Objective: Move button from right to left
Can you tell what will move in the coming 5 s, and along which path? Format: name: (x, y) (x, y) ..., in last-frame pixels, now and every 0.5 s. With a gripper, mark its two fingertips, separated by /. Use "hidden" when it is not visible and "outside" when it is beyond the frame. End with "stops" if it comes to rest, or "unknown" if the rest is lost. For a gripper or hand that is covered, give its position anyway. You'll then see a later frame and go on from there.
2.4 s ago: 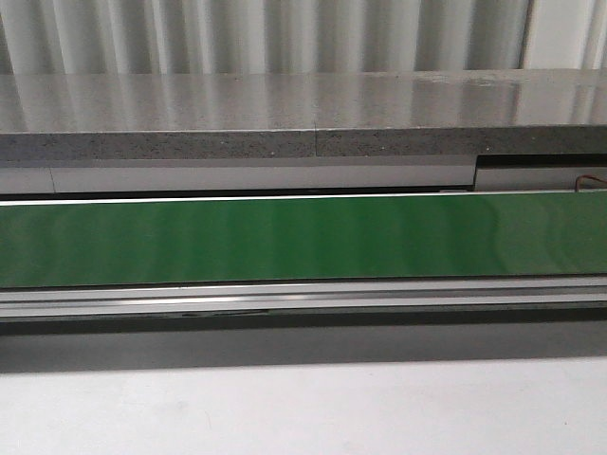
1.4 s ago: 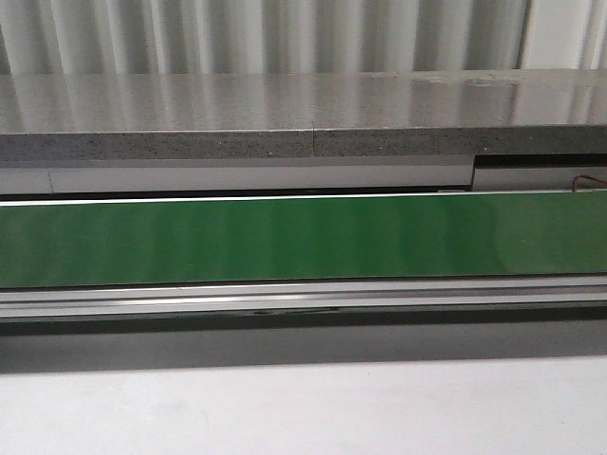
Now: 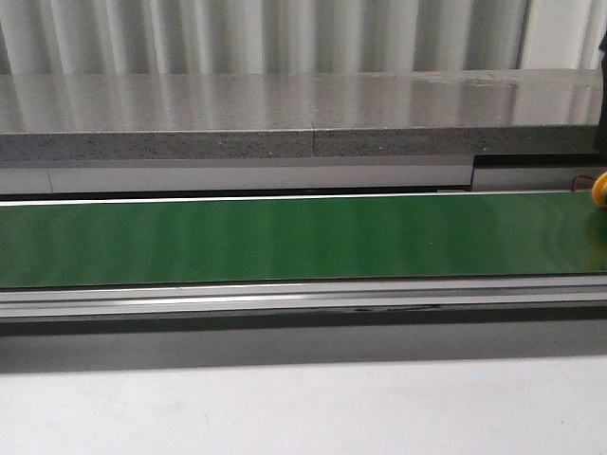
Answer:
push button with orange cap and blue base: (605, 203) (596, 205) (580, 208) (553, 209) (522, 210) (492, 211) (461, 212) (429, 212) (397, 213) (366, 214) (335, 214)
robot's left gripper: outside outside outside outside outside outside outside outside outside outside (135, 145)/(202, 113)

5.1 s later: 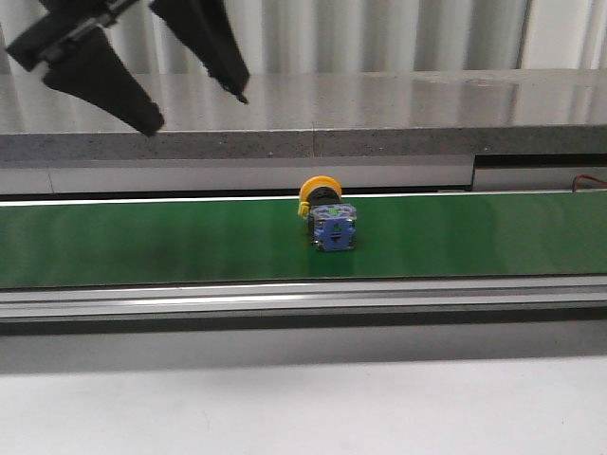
push button with orange cap and blue base: (328, 214) (299, 215) (276, 215) (260, 192) (218, 155) (97, 109) hidden hidden hidden hidden hidden
robot's left gripper: (171, 155)/(239, 125) (261, 209)/(331, 183) (256, 245)/(328, 232) (255, 243)/(293, 238) (211, 172)/(247, 167) (46, 129)/(81, 127) outside outside outside outside outside

